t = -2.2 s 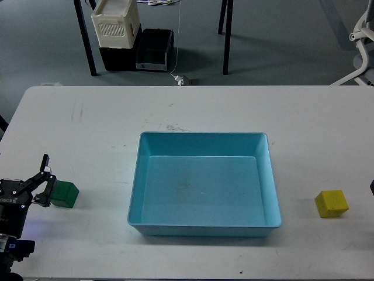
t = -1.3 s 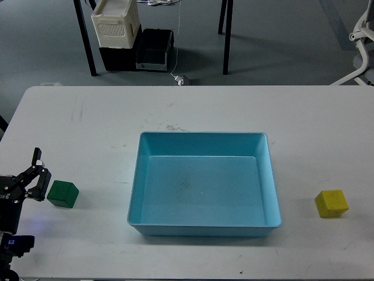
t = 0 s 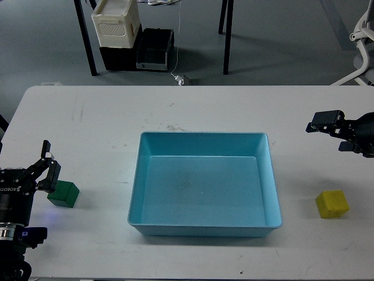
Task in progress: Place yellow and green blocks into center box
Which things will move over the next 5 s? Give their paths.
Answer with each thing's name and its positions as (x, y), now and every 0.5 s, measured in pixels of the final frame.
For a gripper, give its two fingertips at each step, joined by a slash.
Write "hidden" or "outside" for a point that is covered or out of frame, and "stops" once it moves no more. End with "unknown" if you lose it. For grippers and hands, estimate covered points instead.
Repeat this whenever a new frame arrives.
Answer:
yellow block: (332, 204) (332, 204) (332, 204) (330, 203) (325, 202) (323, 202) (314, 184) (283, 154) (232, 164) (222, 183) (216, 187)
robot's right gripper: (310, 140)/(343, 154) (352, 191)/outside (344, 191)/outside (323, 202)/(358, 207) (317, 197)/(352, 203) (312, 199)/(345, 205) (323, 202)/(323, 202) (280, 136)/(280, 136) (229, 167)/(229, 167) (209, 183)/(232, 180) (201, 178)/(233, 174)

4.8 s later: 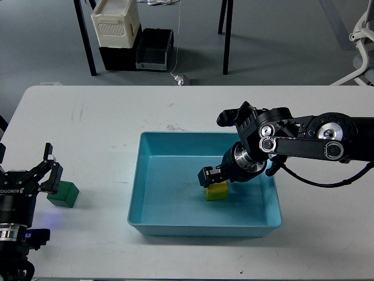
robot's left gripper: (7, 144)/(51, 145) (7, 143)/(52, 145) (8, 144)/(52, 145) (4, 144)/(48, 145) (4, 139)/(48, 140) outside/(28, 132) outside outside outside (126, 96)/(111, 118) (115, 161)/(87, 158)
robot's right gripper: (203, 183)/(235, 177) (189, 140)/(222, 145) outside/(237, 7) outside/(253, 17) outside outside/(369, 73) outside/(343, 103) outside/(358, 109) outside/(358, 126) outside/(347, 135) outside/(348, 137)

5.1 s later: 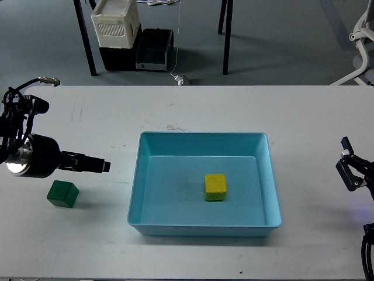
green block: (63, 194) (63, 194) (63, 194) (64, 192) (64, 190) (92, 163) (183, 141) (189, 176) (184, 188) (190, 197) (194, 203)
robot's left gripper: (107, 163)/(78, 159) (82, 189)/(53, 177) (75, 186)/(45, 173) (79, 195)/(51, 183) (63, 187)/(57, 184) (92, 144)/(90, 142) (191, 136)/(189, 133) (190, 172)/(189, 169) (188, 187)/(183, 180) (198, 200)/(184, 181) (199, 191)/(182, 170)
robot's right gripper: outside/(348, 138) outside/(347, 141) outside/(348, 142) outside/(348, 142) outside/(348, 142) outside/(349, 143) outside/(357, 151) stops

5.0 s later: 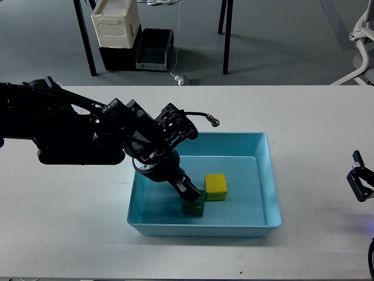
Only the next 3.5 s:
robot's left gripper: (199, 189)/(182, 167) (232, 82)/(205, 79) outside outside (12, 15)/(66, 34) (8, 93)/(57, 105) (12, 126)/(61, 131) (12, 130)/(61, 135)
robot's right gripper: outside/(359, 151) outside/(362, 149) outside/(362, 147) outside/(362, 141) outside outside outside outside

